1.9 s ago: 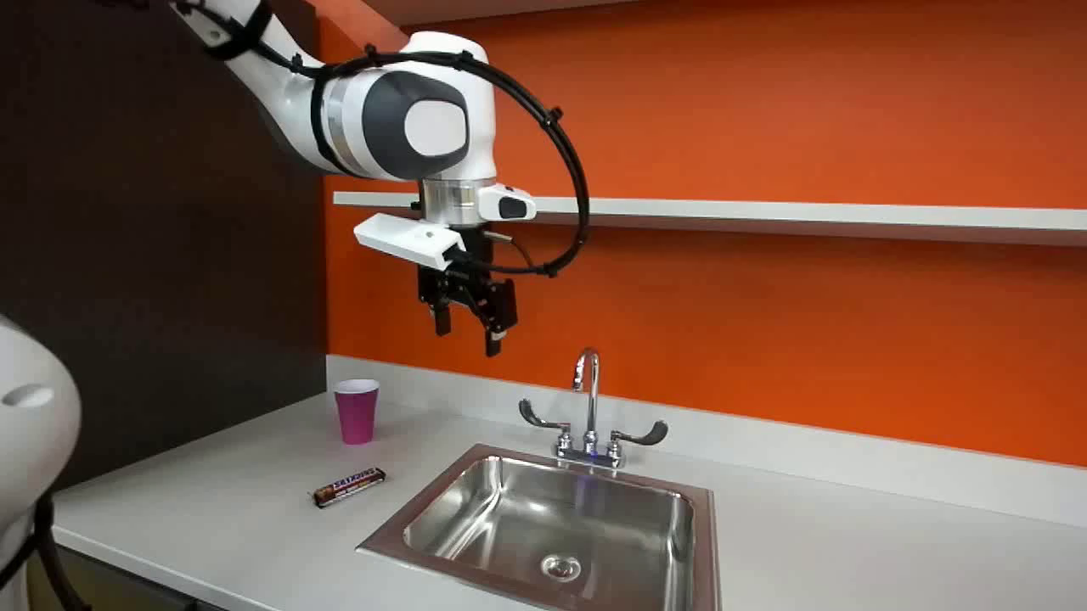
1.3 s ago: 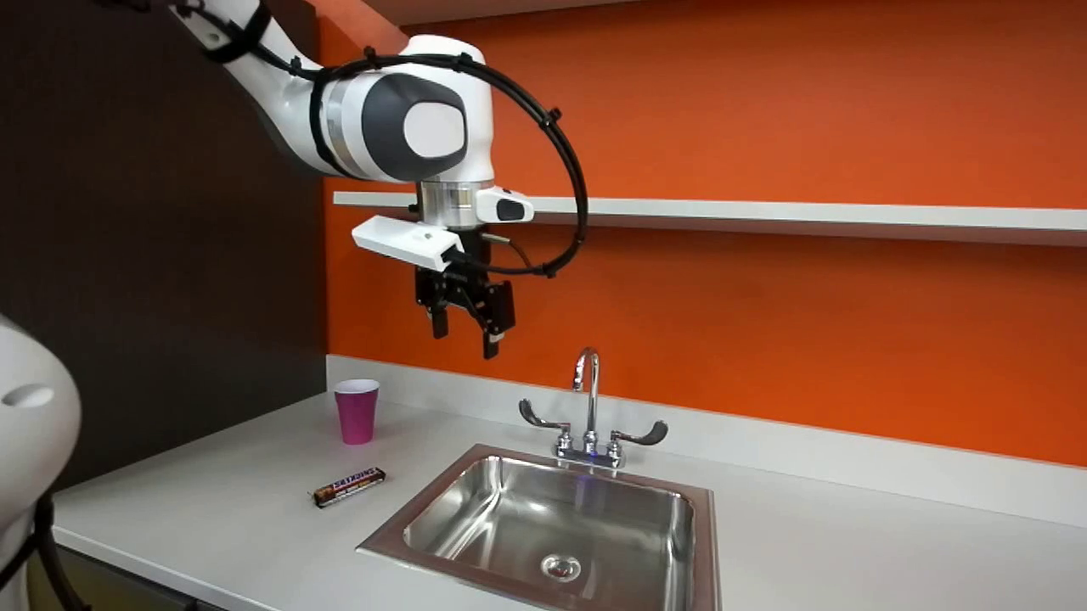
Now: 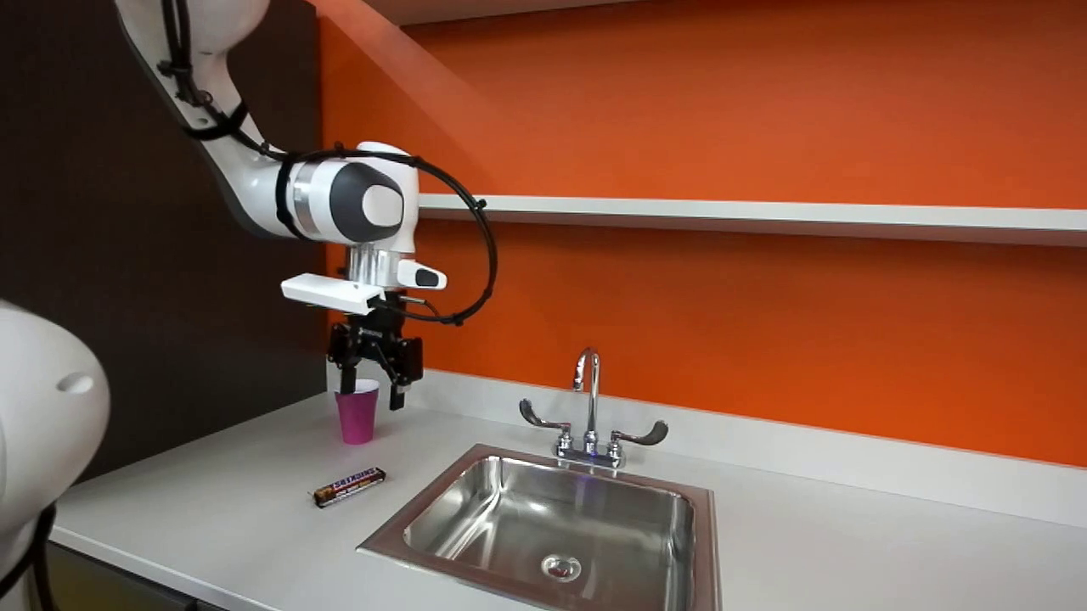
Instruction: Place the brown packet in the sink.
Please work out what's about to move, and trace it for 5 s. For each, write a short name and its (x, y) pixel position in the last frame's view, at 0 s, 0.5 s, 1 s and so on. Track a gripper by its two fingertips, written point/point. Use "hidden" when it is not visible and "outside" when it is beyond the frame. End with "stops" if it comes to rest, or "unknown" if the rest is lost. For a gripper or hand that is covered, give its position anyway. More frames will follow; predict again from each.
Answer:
gripper: (398, 408)/(350, 395) (388, 424)/(344, 411) (385, 441)/(344, 427) (378, 459)/(339, 445) (372, 474)/(333, 460) (363, 482)/(323, 468) (361, 485)/(321, 473) (365, 490)/(325, 477) (366, 492)/(328, 479) (361, 496)/(338, 488) (358, 493)/(347, 489)

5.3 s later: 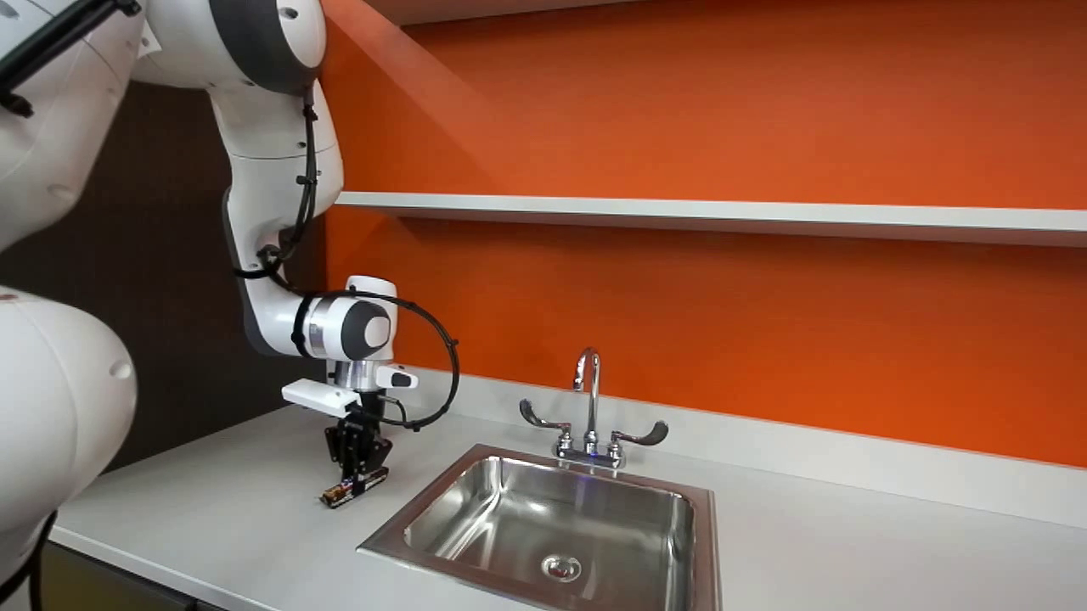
brown Snickers packet: (353, 487) (362, 482) (370, 462) (383, 438) (427, 434) (483, 449) (496, 478) (509, 508) (519, 532) (521, 539) (523, 545)
gripper: (360, 492)/(350, 489) (367, 489)/(357, 485) (375, 467)/(366, 464) (384, 442)/(374, 439) (429, 438)/(420, 435) (493, 453)/(484, 449) (510, 479)/(502, 475) (518, 516)/(510, 511) (522, 544)/(514, 538) (526, 551)/(518, 546) (527, 553)/(519, 547)

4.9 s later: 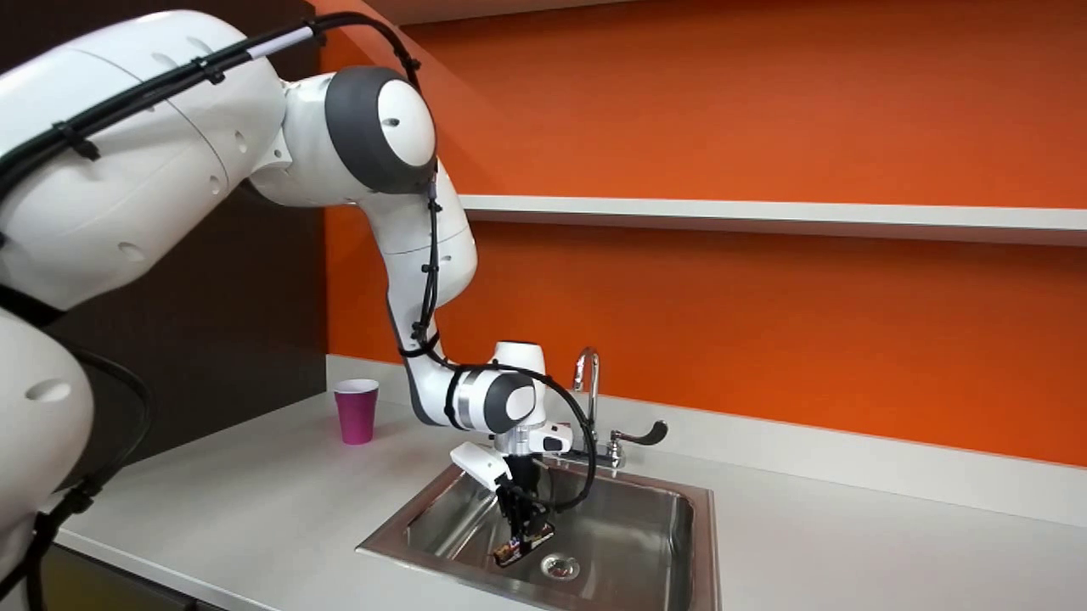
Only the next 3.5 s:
gripper: (527, 553)/(519, 547) (529, 555)/(517, 547) (540, 548)/(512, 529) (548, 525)/(515, 506) (533, 507)/(494, 491) (500, 497)/(454, 482) (467, 490)/(417, 474) (459, 493)/(407, 478)

